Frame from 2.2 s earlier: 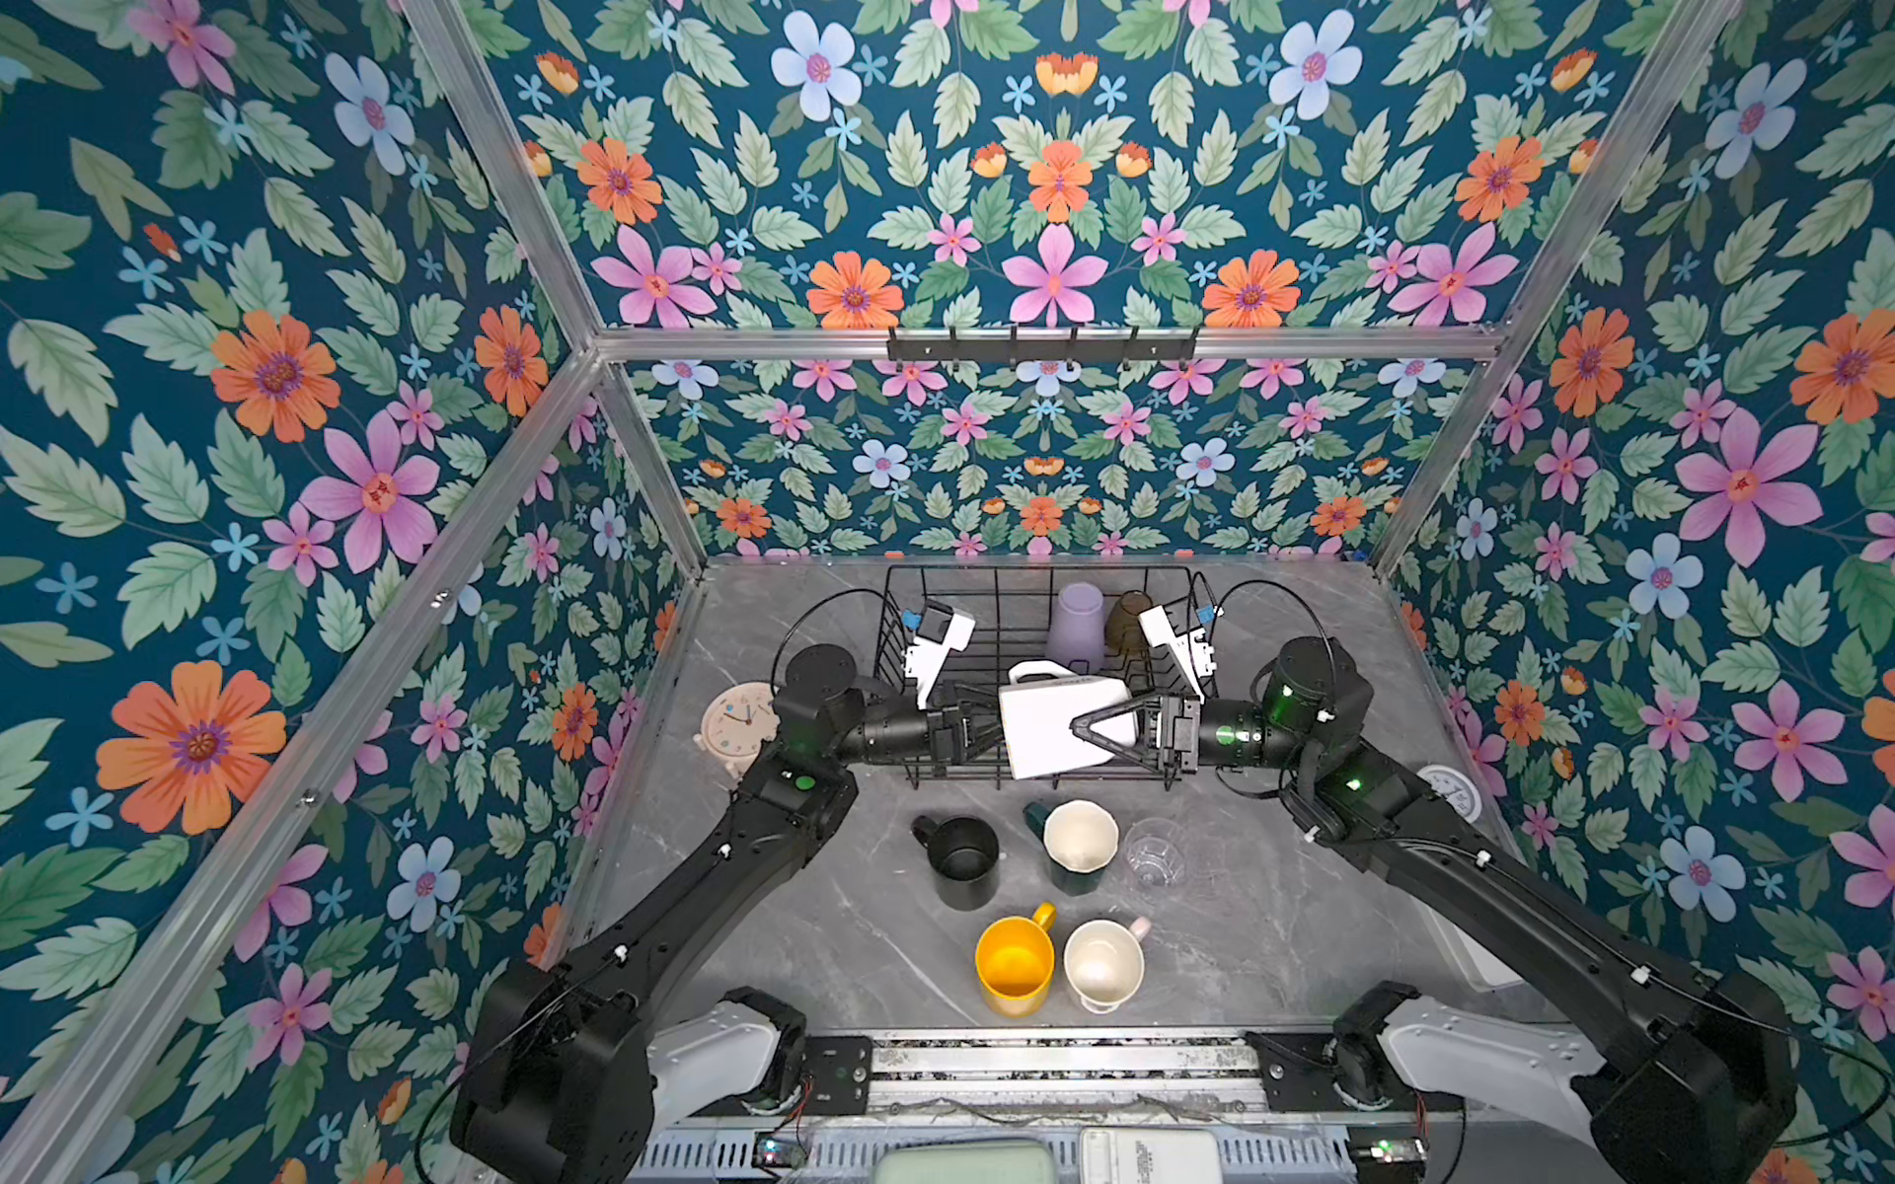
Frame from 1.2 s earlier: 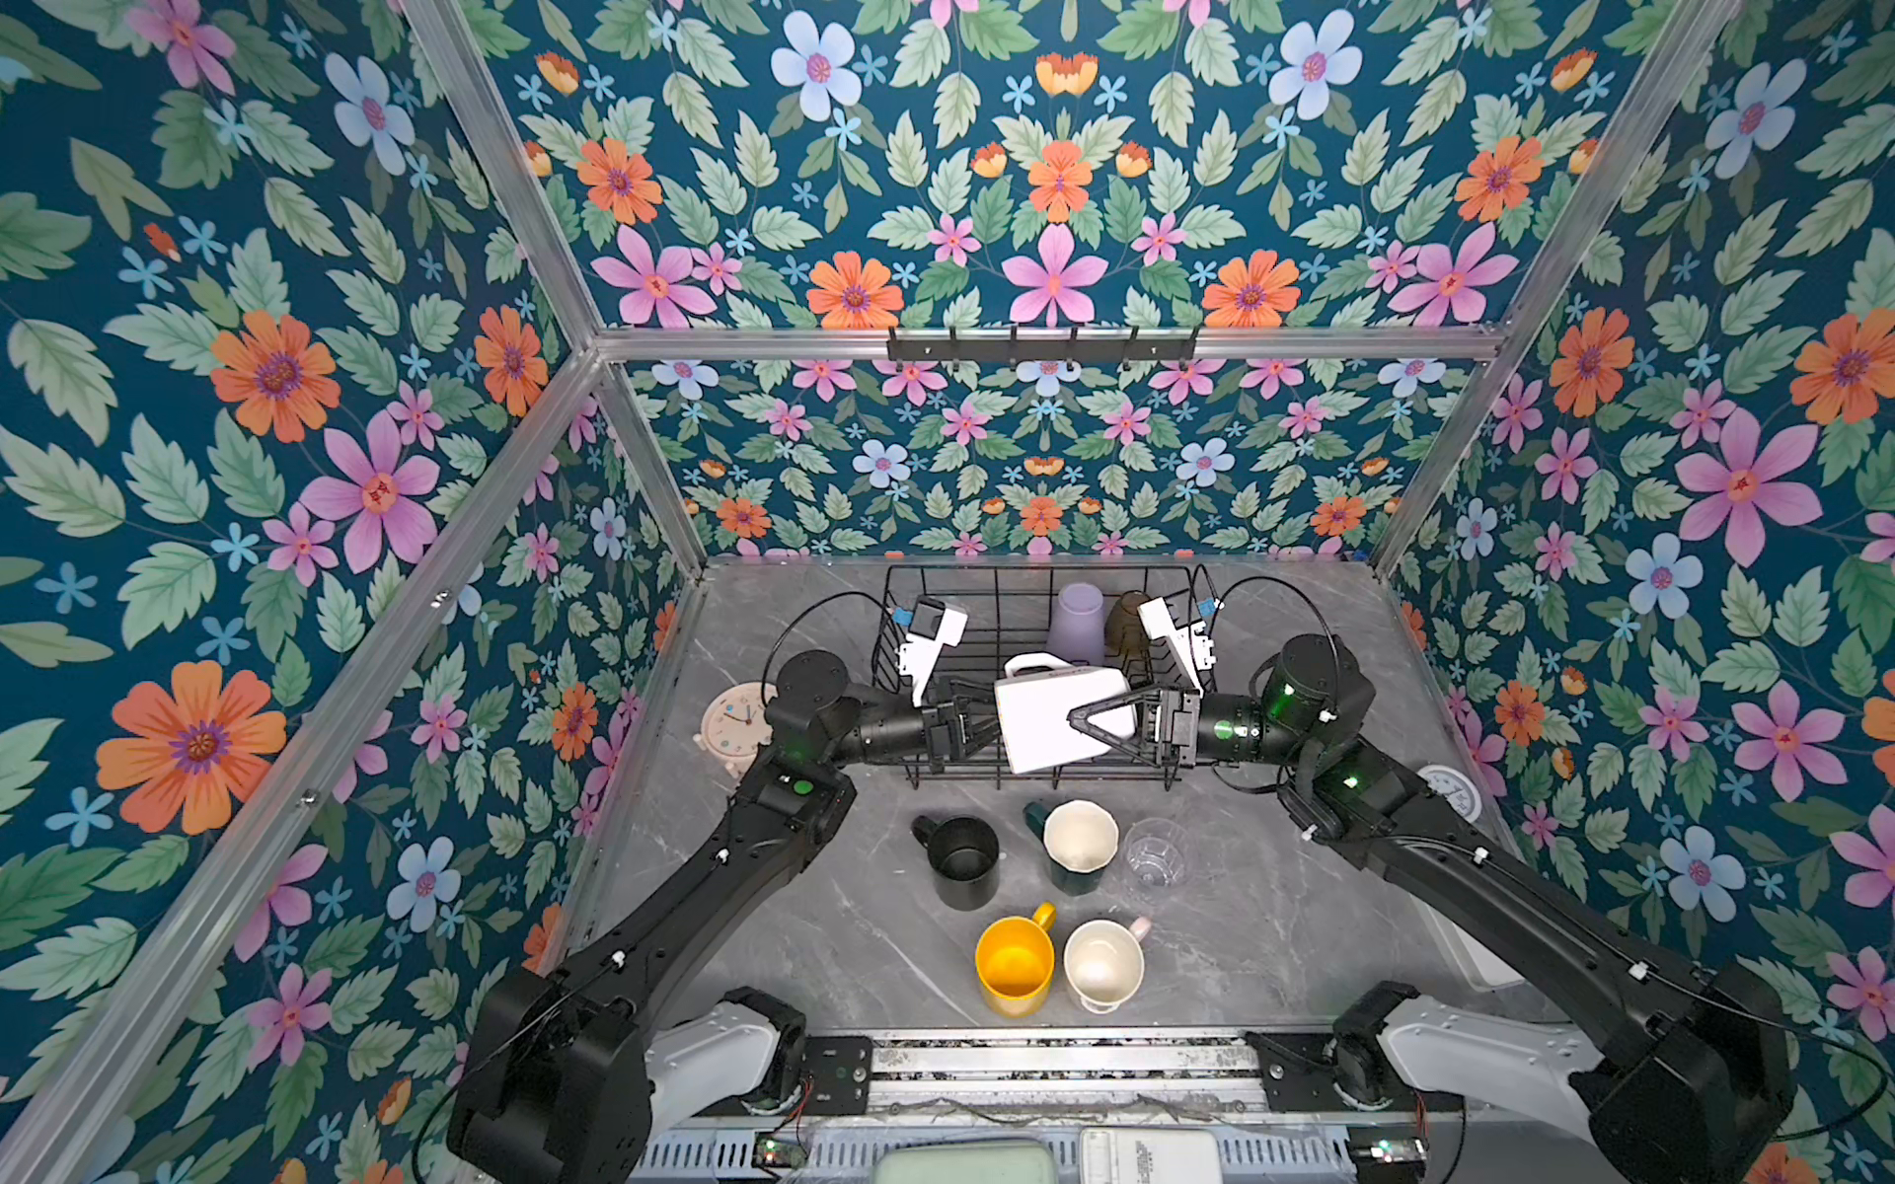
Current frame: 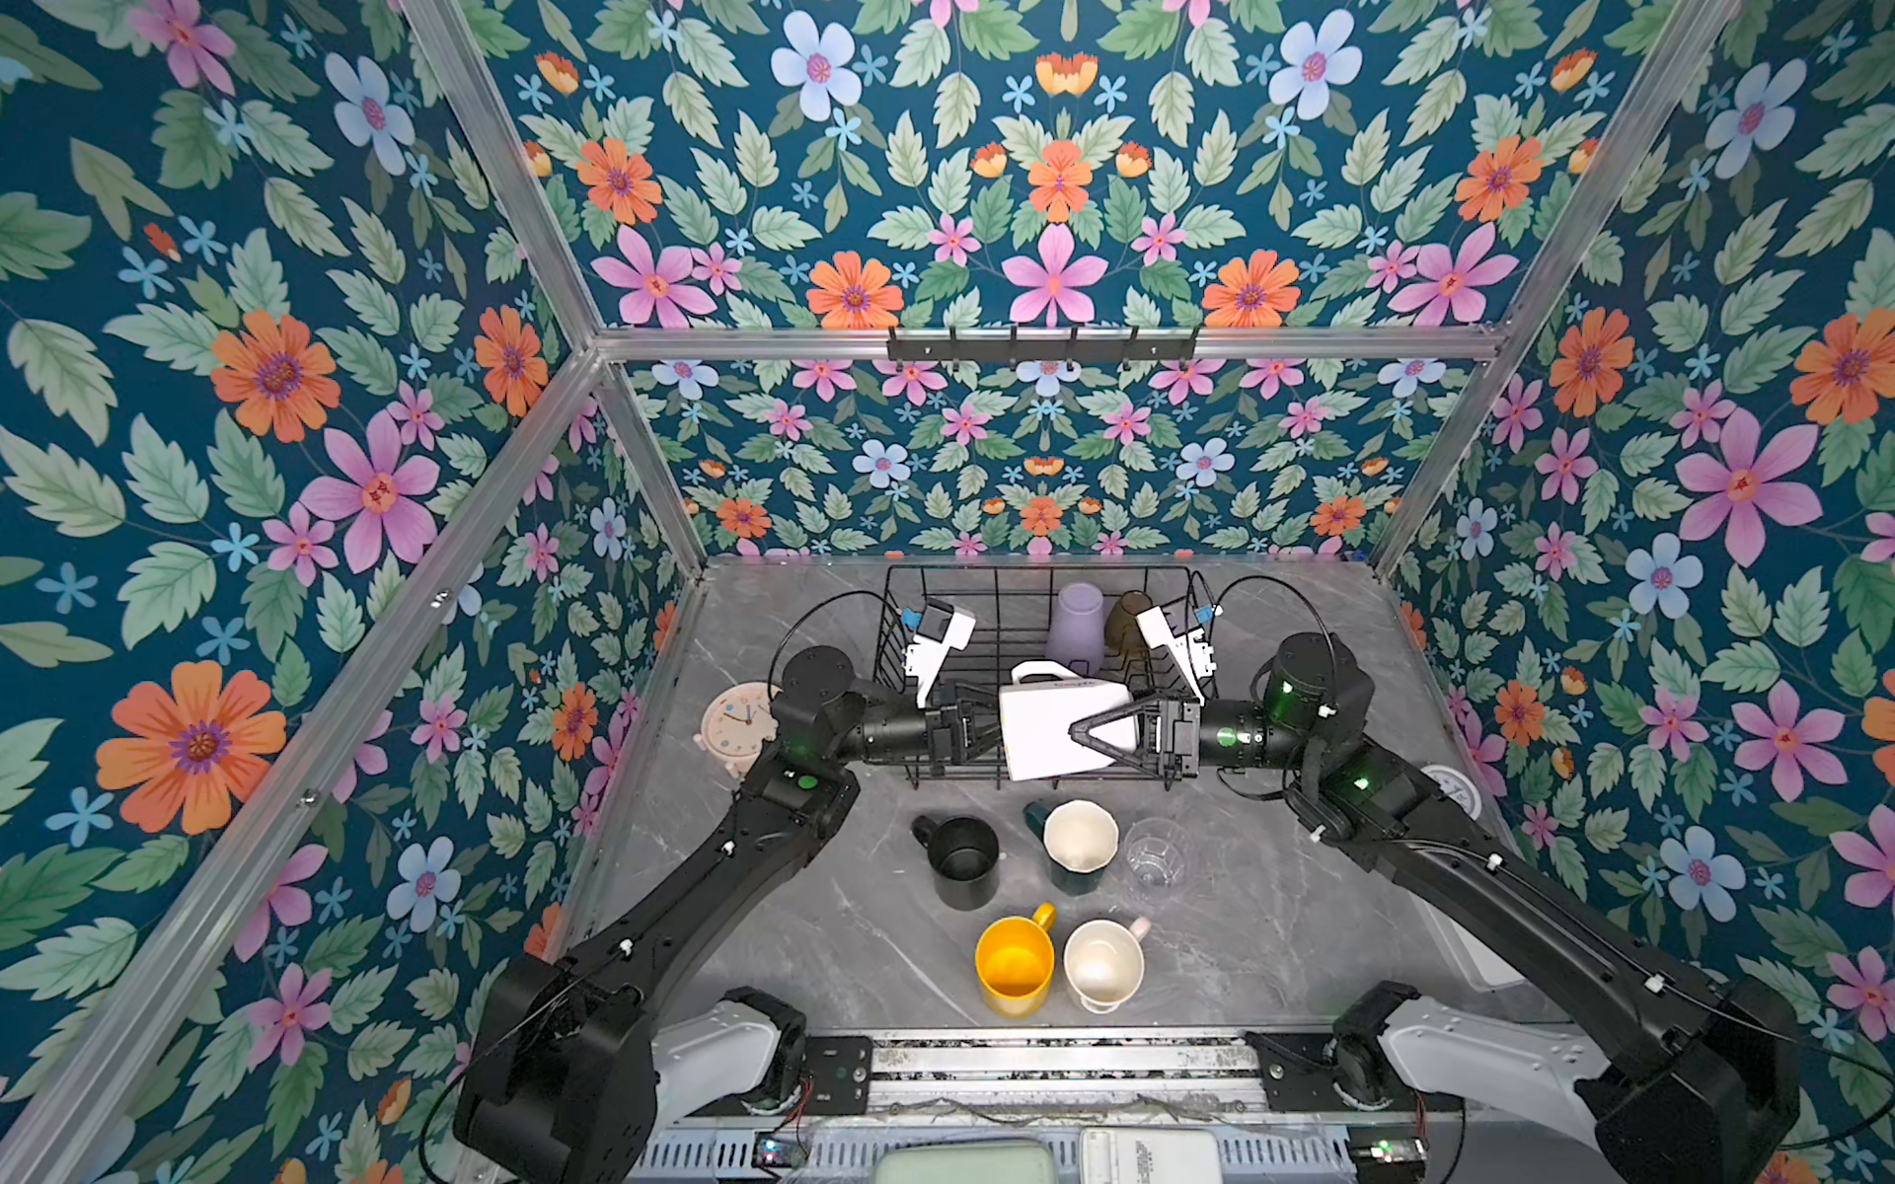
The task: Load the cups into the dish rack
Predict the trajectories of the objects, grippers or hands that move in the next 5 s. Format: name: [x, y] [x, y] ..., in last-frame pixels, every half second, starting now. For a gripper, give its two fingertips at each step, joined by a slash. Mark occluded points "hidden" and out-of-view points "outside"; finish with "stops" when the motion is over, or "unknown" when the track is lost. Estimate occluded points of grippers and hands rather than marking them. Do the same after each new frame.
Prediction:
white mug: [1063, 725] [1072, 725] [1072, 728] [1072, 731] [1076, 731] [1078, 730] [1082, 726] [1086, 721] [1093, 719] [1112, 708] [1155, 690]
robot's left gripper: [1041, 710]/[1042, 712] [1043, 709]/[1044, 711] [1046, 711]/[1047, 714] [1050, 709]/[1050, 711] [1052, 710]/[1052, 712] [1052, 707]/[1052, 709] [1048, 691]/[1052, 699] [1041, 681]/[1047, 691] [1034, 669]/[1042, 680] [984, 638]/[1012, 648] [886, 633]/[946, 632]
robot's right gripper: [1070, 731]/[1074, 725] [1067, 738]/[1074, 729] [1070, 746]/[1073, 732] [1067, 749]/[1073, 733] [1067, 756]/[1072, 736] [1070, 752]/[1076, 732] [1070, 748]/[1080, 729] [1078, 743]/[1093, 729] [1088, 732]/[1110, 727] [1106, 718]/[1132, 717] [1143, 700]/[1187, 703]

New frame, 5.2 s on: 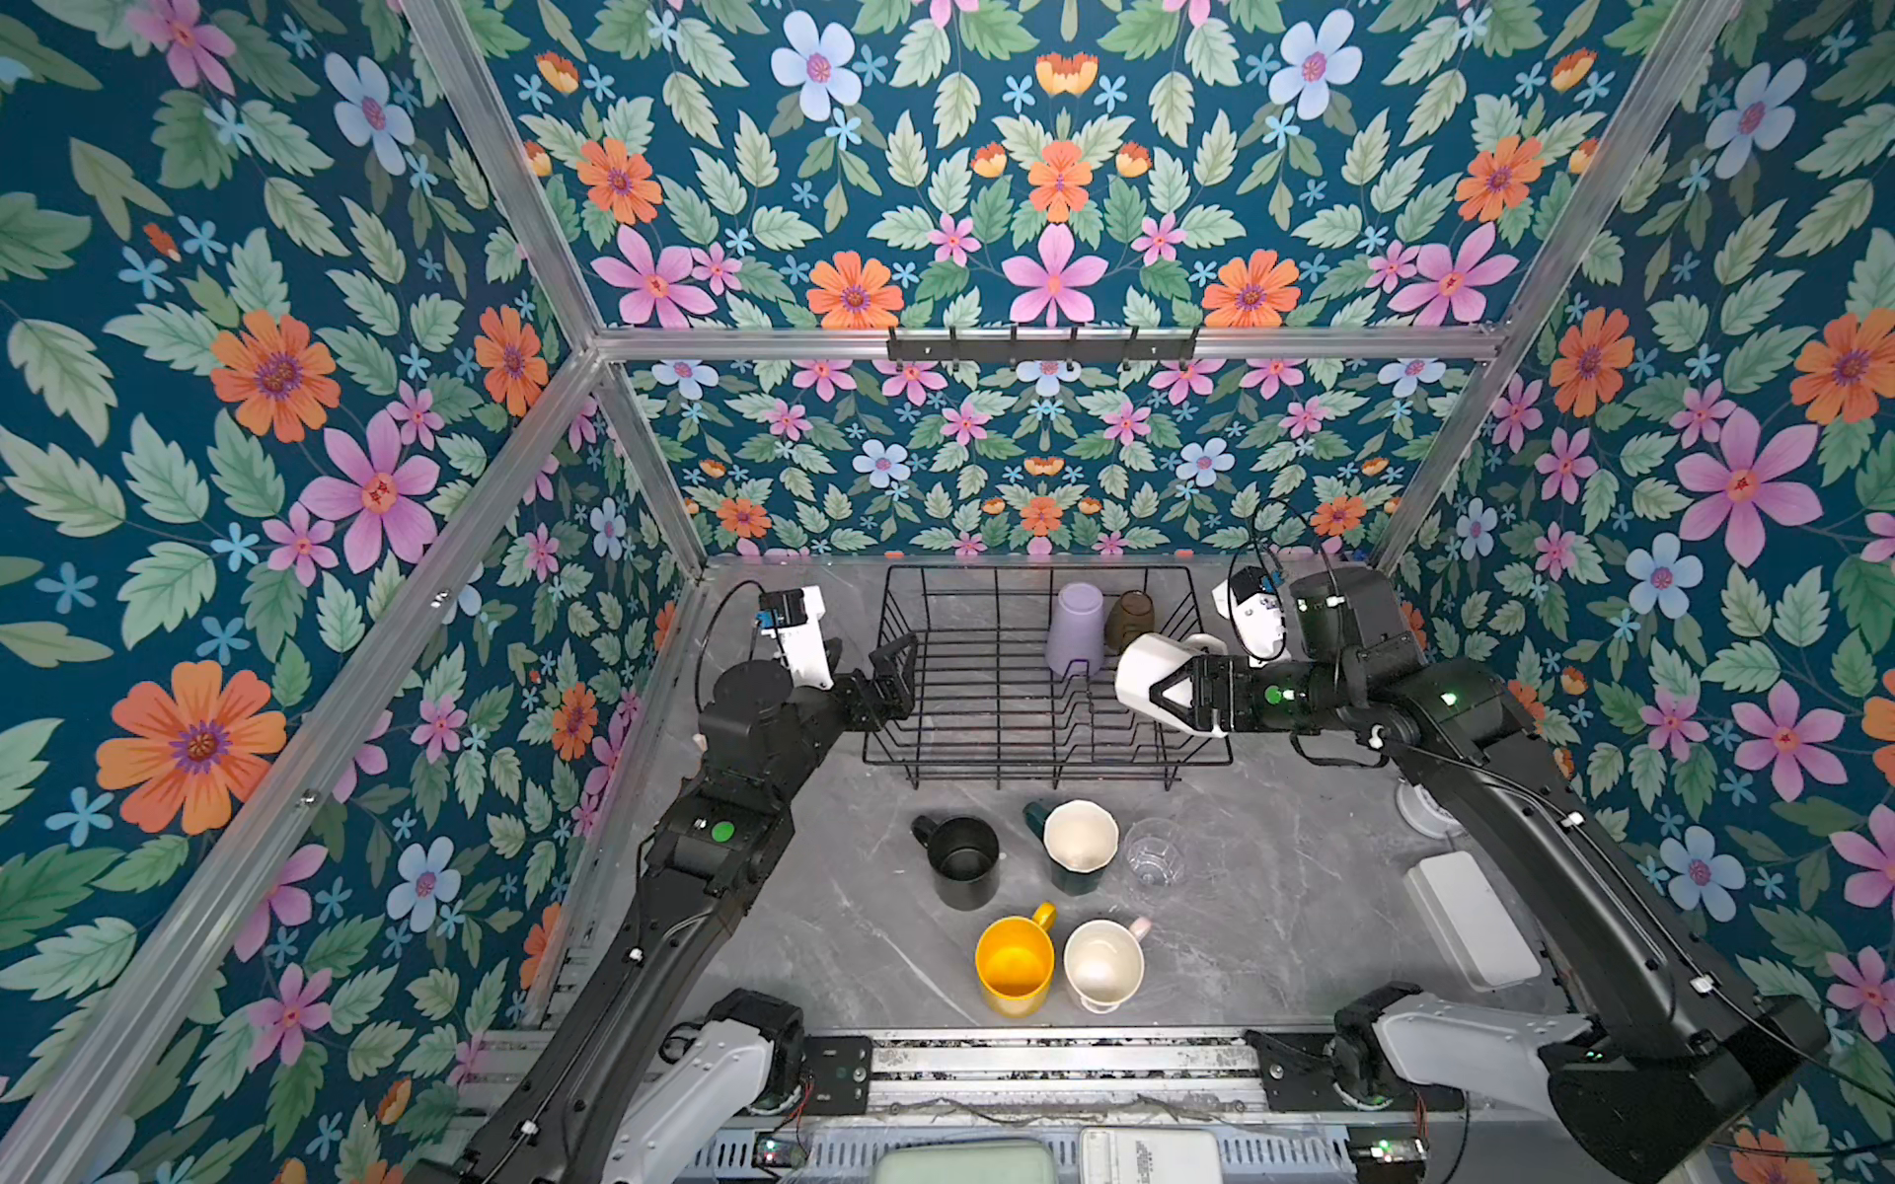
robot's left gripper: [842, 641]/[914, 638] [806, 661]/[886, 658] [795, 669]/[878, 665] [791, 673]/[874, 669] stops
robot's right gripper: [1156, 692]/[1207, 694] [1161, 675]/[1218, 678] [1162, 659]/[1222, 661] [1148, 649]/[1206, 652] [1140, 645]/[1197, 648] [1131, 657]/[1186, 660] [1126, 664]/[1180, 667] [1123, 653]/[1182, 657] [1146, 631]/[1203, 636] [1166, 759]/[1215, 752] [1131, 820]/[1170, 809]

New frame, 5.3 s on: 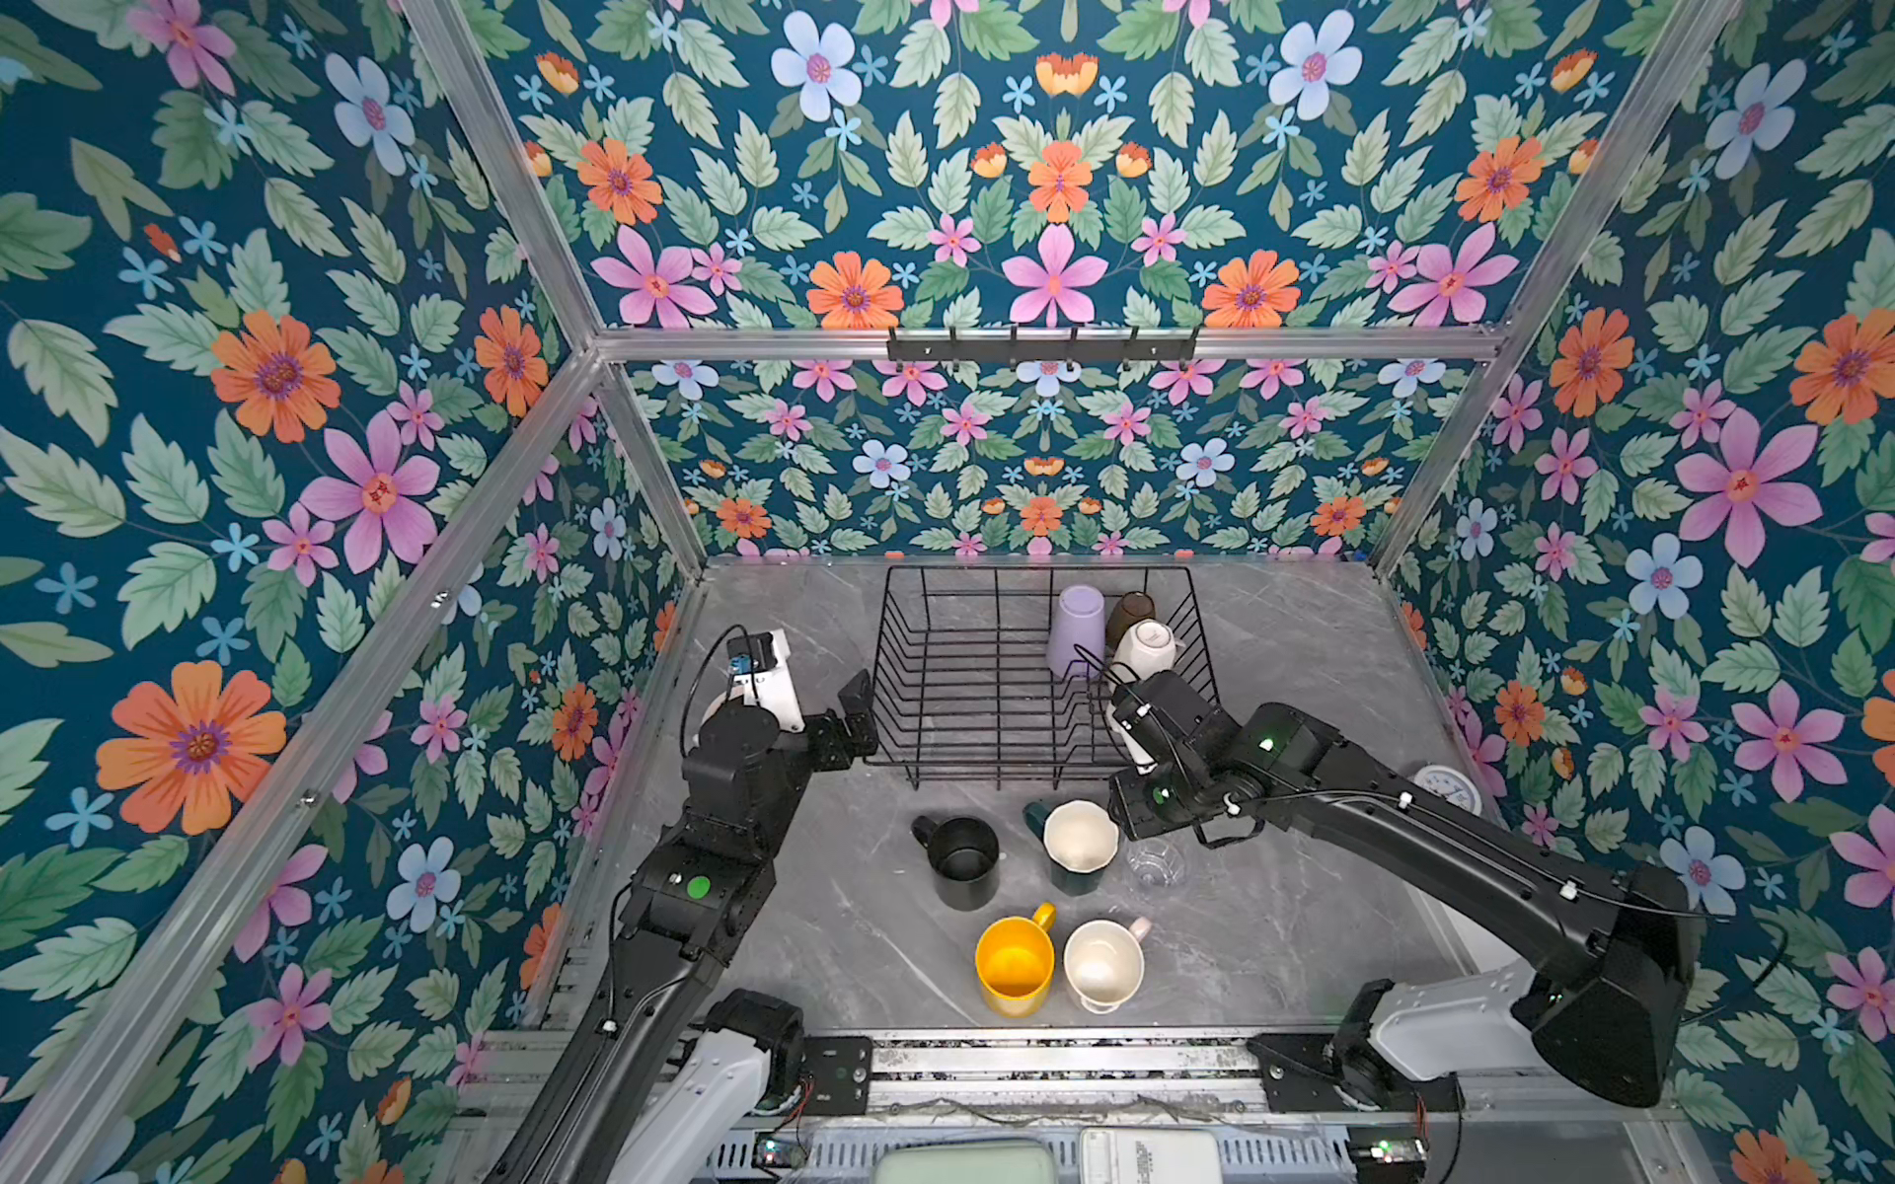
dark green mug with cream interior: [1078, 844] [1078, 844] [1077, 842] [1074, 833] [1084, 816] [1102, 770] [1090, 754] [1079, 738] [1057, 739] [1031, 736] [1002, 734]
robot's left gripper: [781, 683]/[865, 675] [780, 683]/[864, 675] [780, 684]/[864, 675] [779, 684]/[863, 675] [777, 681]/[861, 671] [826, 668]/[901, 673] [934, 675]/[978, 715] [973, 693]/[993, 750] [979, 700]/[993, 762] [981, 704]/[991, 771] [980, 709]/[988, 779]
robot's right gripper: [1113, 814]/[1146, 805] [1101, 821]/[1126, 814] [1096, 824]/[1107, 821] [1105, 823]/[1109, 822] [1118, 810]/[1122, 808] [1143, 767]/[1146, 767] [1135, 724]/[1137, 724] [1122, 716]/[1122, 716] [1094, 731]/[1094, 731] [1068, 728]/[1069, 727] [1039, 726]/[1040, 726]

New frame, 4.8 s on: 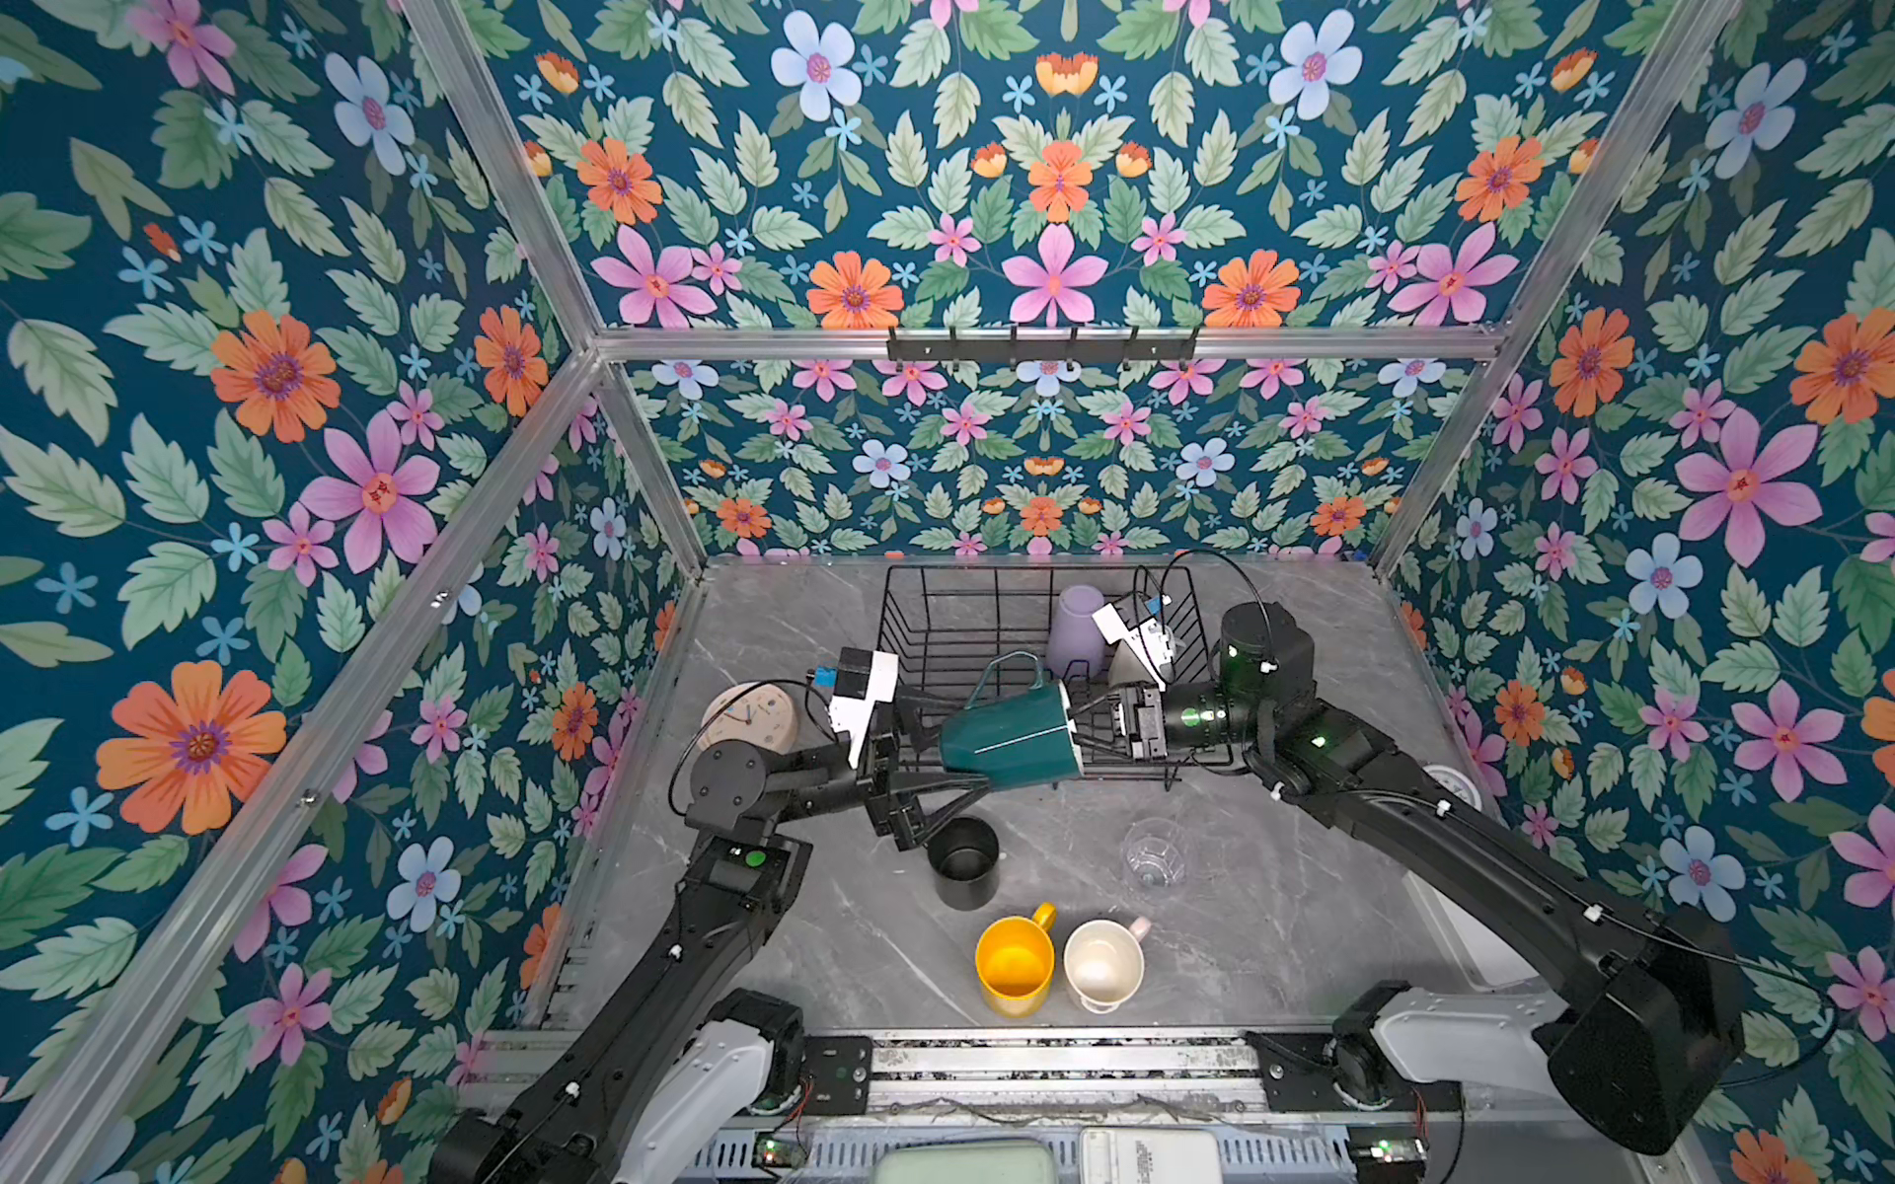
dark green mug with cream interior: [1013, 734] [990, 734] [980, 734] [974, 731] [971, 731] [971, 725] [974, 722] [974, 675] [1004, 657] [1033, 667] [1058, 680]
robot's left gripper: [981, 708]/[988, 778] [979, 708]/[987, 777] [977, 707]/[987, 775] [978, 705]/[988, 770] [978, 706]/[987, 760] [977, 702]/[986, 756] [975, 695]/[986, 749] [962, 654]/[994, 690] [983, 642]/[1026, 672] [1020, 643]/[1063, 686] [1038, 662]/[1074, 711]
robot's right gripper: [1049, 724]/[1050, 724] [1027, 730]/[1028, 730] [1020, 728]/[1021, 728] [1014, 726]/[1015, 727] [1012, 727]/[1012, 727] [1012, 722]/[1013, 722] [1033, 701]/[1041, 703] [1143, 696]/[1175, 708] [1178, 715]/[1219, 730] [1188, 734]/[1233, 745] [1198, 753]/[1242, 762]

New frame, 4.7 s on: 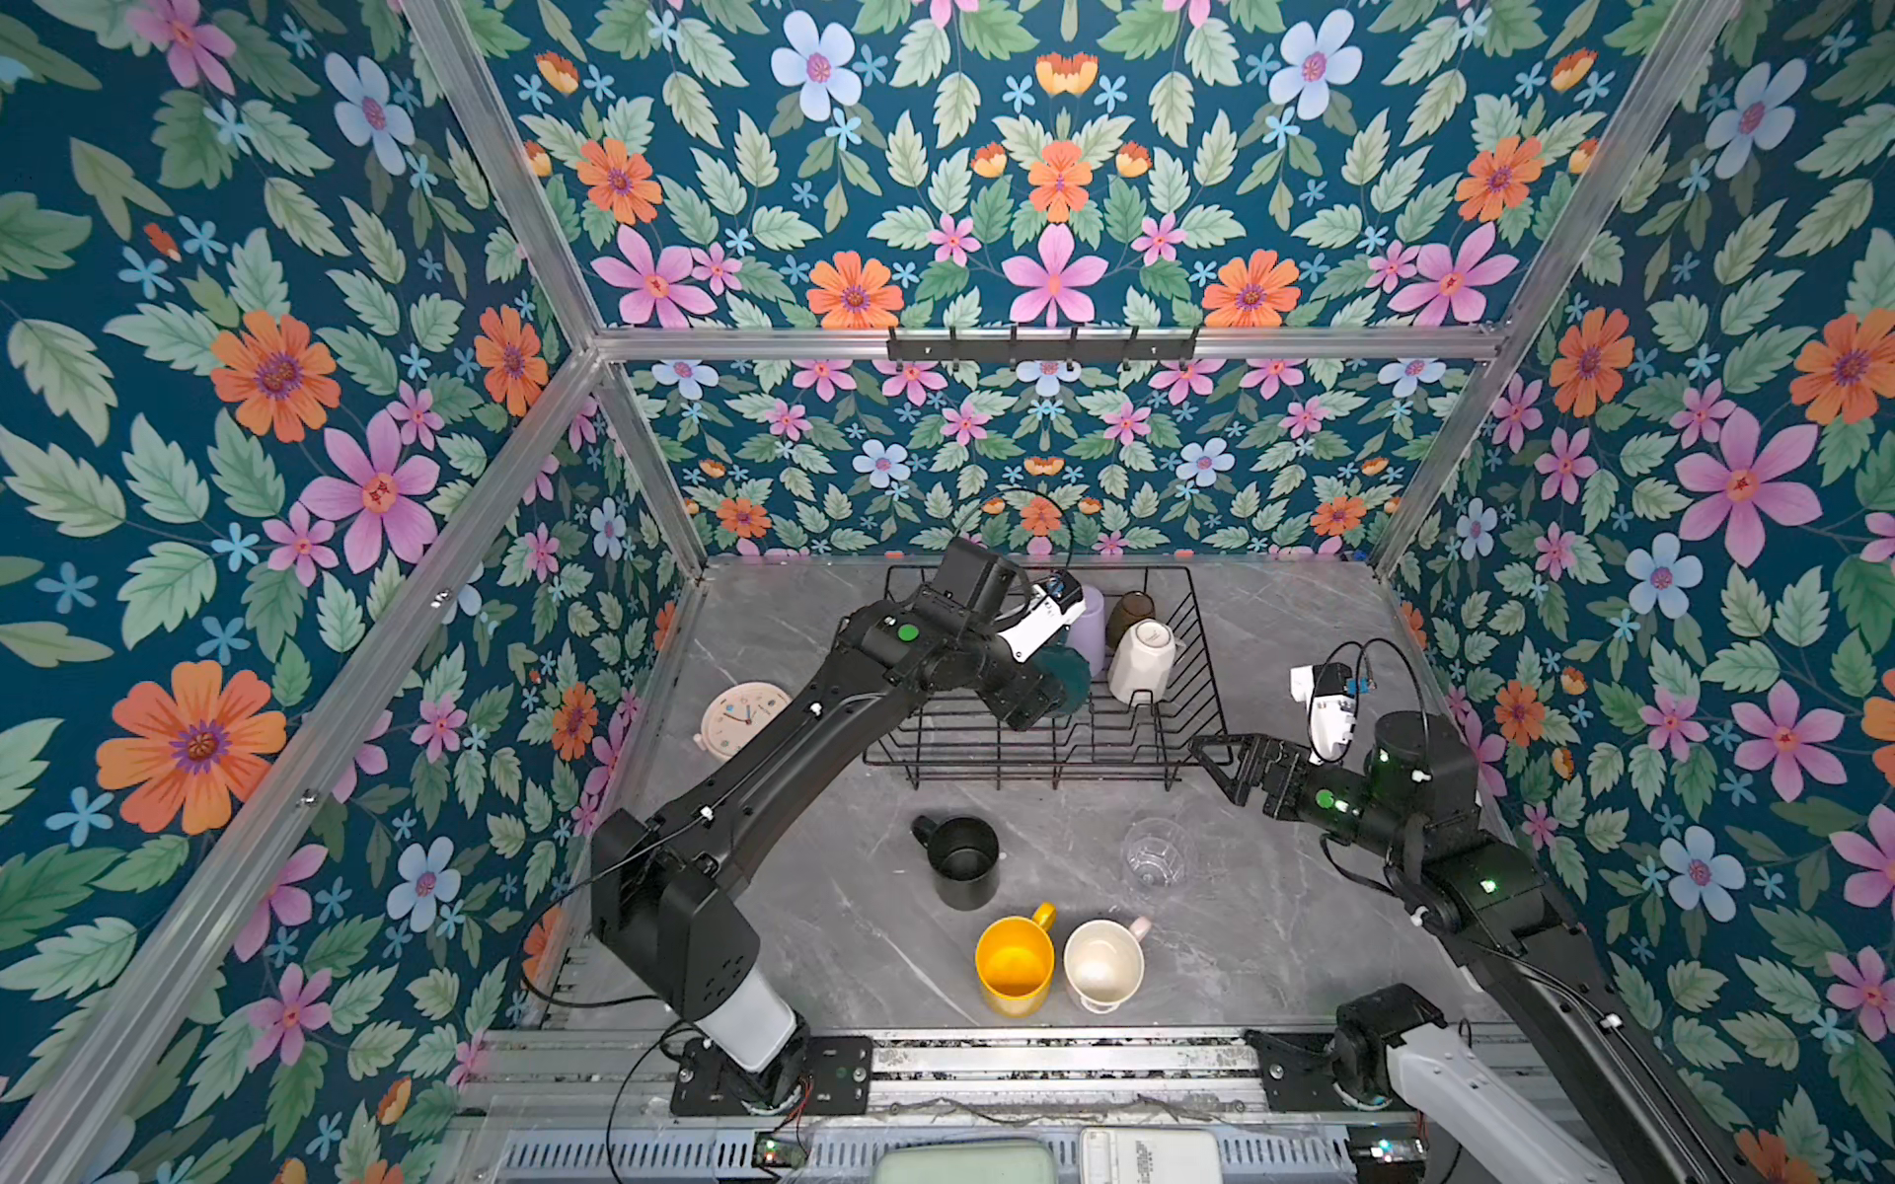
dark green mug with cream interior: [1045, 672] [1065, 683] [1081, 694] stops
robot's left gripper: [1023, 652]/[1063, 698] [1043, 664]/[1077, 712] [1065, 668]/[1095, 717] [1066, 678]/[1095, 725] [1066, 686]/[1096, 732] [1066, 686]/[1100, 731] [1065, 675]/[1107, 728] [999, 612]/[1065, 654] [838, 630]/[920, 627] [832, 648]/[911, 638] [832, 649]/[910, 640]
robot's right gripper: [1192, 742]/[1236, 753] [1198, 759]/[1242, 768] [1199, 771]/[1242, 782] [1197, 779]/[1238, 792] [1196, 779]/[1236, 793] [1197, 778]/[1237, 792] [1204, 777]/[1244, 790] [1212, 775]/[1260, 786] [1190, 791]/[1239, 797] [1189, 842]/[1228, 844] [1178, 844]/[1213, 845]

